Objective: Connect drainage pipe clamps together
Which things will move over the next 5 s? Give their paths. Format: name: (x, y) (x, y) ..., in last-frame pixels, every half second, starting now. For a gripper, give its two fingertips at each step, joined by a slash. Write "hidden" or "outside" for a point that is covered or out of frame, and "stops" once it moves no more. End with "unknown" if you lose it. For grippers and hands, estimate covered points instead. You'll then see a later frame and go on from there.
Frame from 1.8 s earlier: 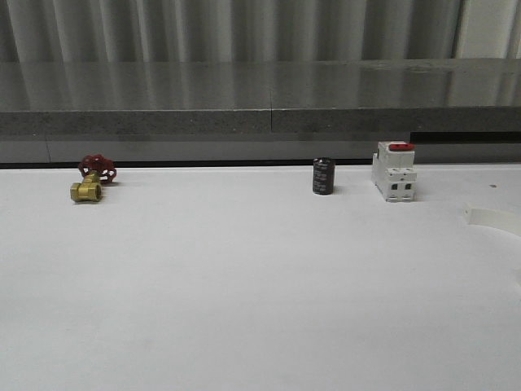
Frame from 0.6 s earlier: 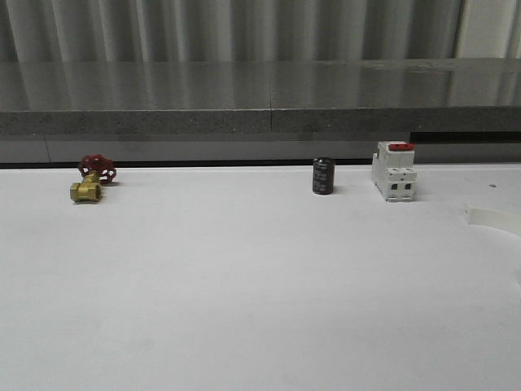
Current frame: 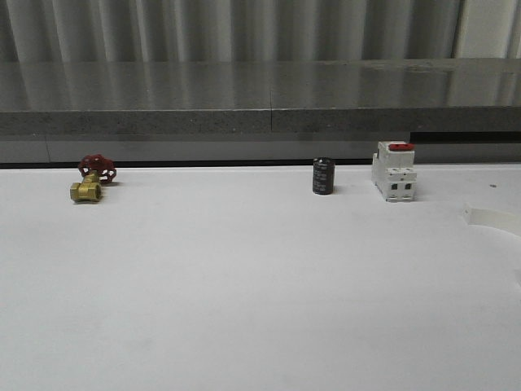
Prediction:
white half-ring pipe clamp: hidden hidden hidden hidden hidden hidden hidden hidden (3, 142) (83, 167) (168, 207)
robot's left gripper: outside outside outside outside outside outside outside outside outside (62, 165)/(78, 164) (142, 204)/(156, 204)

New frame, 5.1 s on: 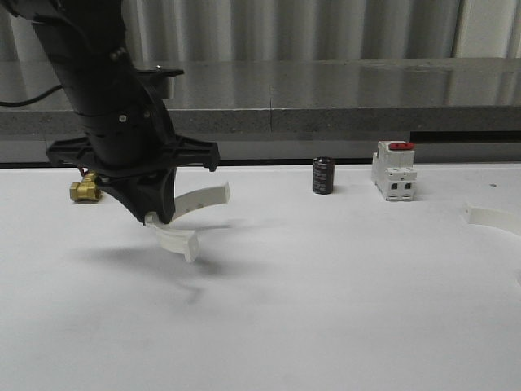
white half-ring pipe clamp: (186, 221) (186, 238) (186, 252) stops
robot's left gripper: (155, 218)/(169, 219) (157, 239)/(171, 240) (151, 255)/(181, 256) (144, 209)/(205, 207) (39, 77)/(111, 69) outside outside outside stops

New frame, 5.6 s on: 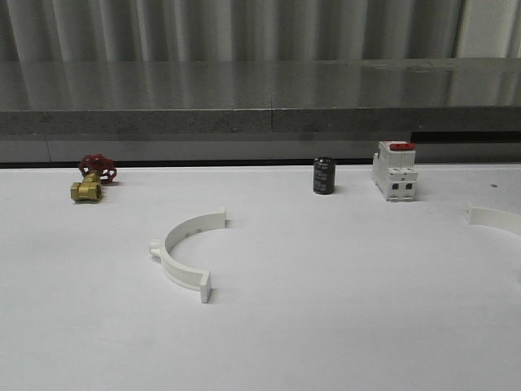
white half-ring pipe clamp: (516, 243) (516, 243) (516, 243) (516, 243) (514, 243) (487, 236) (430, 215) (351, 217) (289, 232) (261, 242) (252, 245)
robot's right gripper: outside outside outside outside outside outside (476, 219)/(498, 222) (361, 218)/(381, 221) (301, 228)/(319, 230) (276, 239)/(294, 241) (273, 239)/(292, 241)

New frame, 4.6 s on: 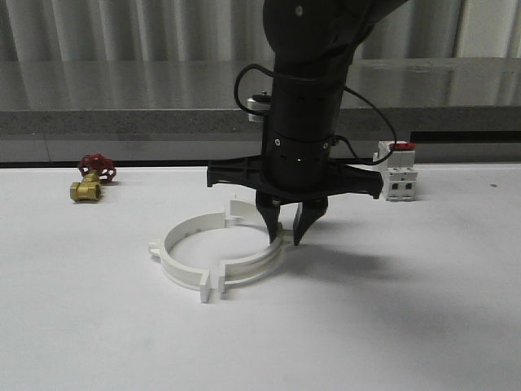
white half-ring pipe clamp: (257, 244) (251, 245) (248, 246) (247, 246) (248, 250) stops
robot's right gripper: (276, 238)/(294, 240) (272, 240)/(290, 242) (268, 241)/(287, 243) (268, 241)/(286, 243) (257, 240)/(296, 245) (252, 228)/(294, 230) (326, 143)/(370, 146) outside outside outside outside

